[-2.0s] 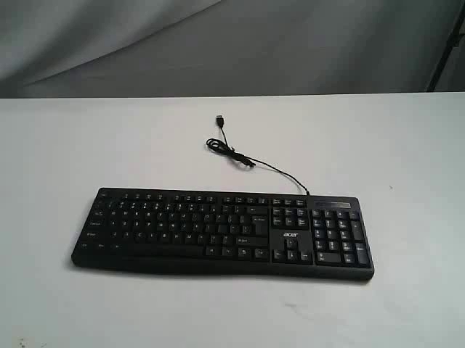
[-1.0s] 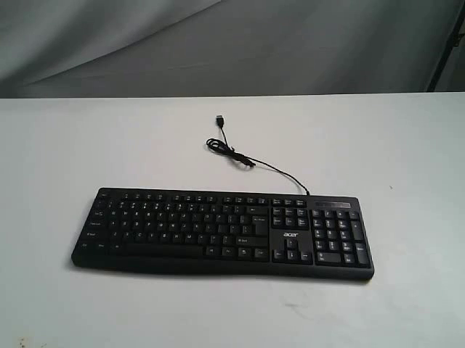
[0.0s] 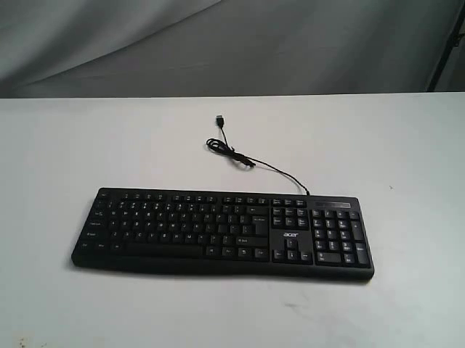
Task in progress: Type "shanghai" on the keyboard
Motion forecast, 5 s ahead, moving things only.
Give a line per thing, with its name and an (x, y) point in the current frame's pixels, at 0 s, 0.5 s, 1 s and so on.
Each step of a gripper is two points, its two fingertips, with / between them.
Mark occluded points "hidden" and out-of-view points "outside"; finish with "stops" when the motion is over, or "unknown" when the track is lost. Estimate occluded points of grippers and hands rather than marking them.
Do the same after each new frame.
robot's right gripper: outside outside outside (271, 86)/(271, 86) (118, 211)/(118, 211) (108, 209)/(108, 209) (119, 215)/(119, 215) (118, 215)/(118, 215) (118, 216)/(118, 216) (118, 218)/(118, 218) (116, 211)/(116, 211)

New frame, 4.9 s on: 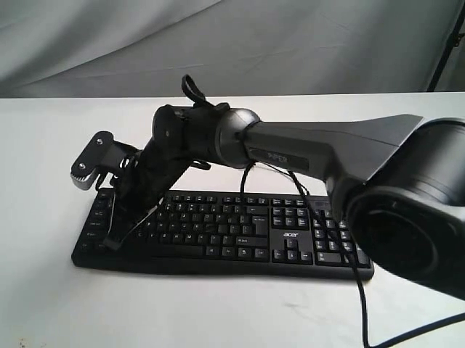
robot's right gripper: (116, 217)/(116, 217) (162, 209)/(162, 209) (166, 216)/(166, 216) (168, 223)/(168, 223) (153, 203)/(153, 203) (102, 212)/(102, 212) (106, 217)/(106, 217) (107, 221)/(107, 221) (162, 216)/(162, 216) (169, 228)/(169, 228) (168, 225)/(168, 225)

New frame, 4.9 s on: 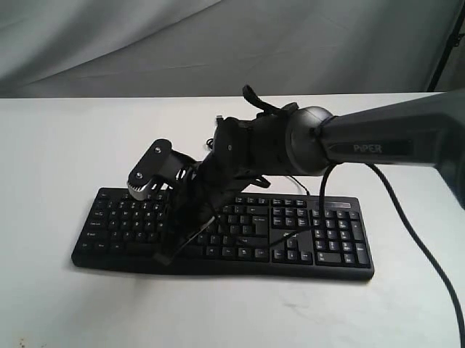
robot's right gripper: (169, 226)/(169, 226) (171, 231)/(171, 231) (162, 212)/(162, 212) (156, 217)/(156, 217) (156, 217)/(156, 217) (156, 214)/(156, 214) (157, 219)/(157, 219) (157, 219)/(157, 219) (156, 221)/(156, 221) (153, 210)/(153, 210) (162, 217)/(162, 217)

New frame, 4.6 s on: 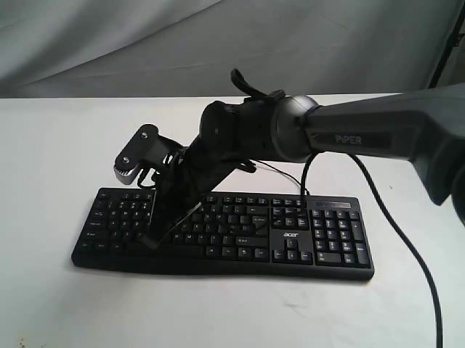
robot's right gripper: (156, 212)/(156, 212) (163, 216)/(163, 216) (167, 223)/(167, 223) (153, 207)/(153, 207) (99, 211)/(99, 211) (102, 219)/(102, 219) (106, 209)/(106, 209) (176, 198)/(176, 198) (183, 204)/(183, 204) (191, 208)/(191, 208) (187, 195)/(187, 195)

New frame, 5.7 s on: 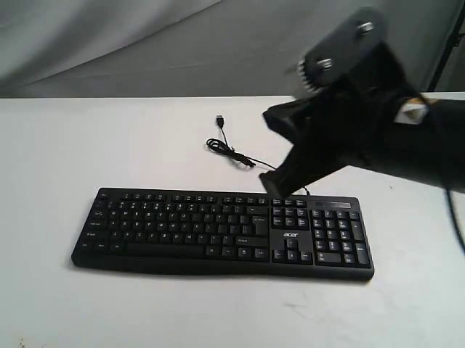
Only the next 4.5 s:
robot's right gripper: (274, 113)/(274, 113) outside outside outside stops

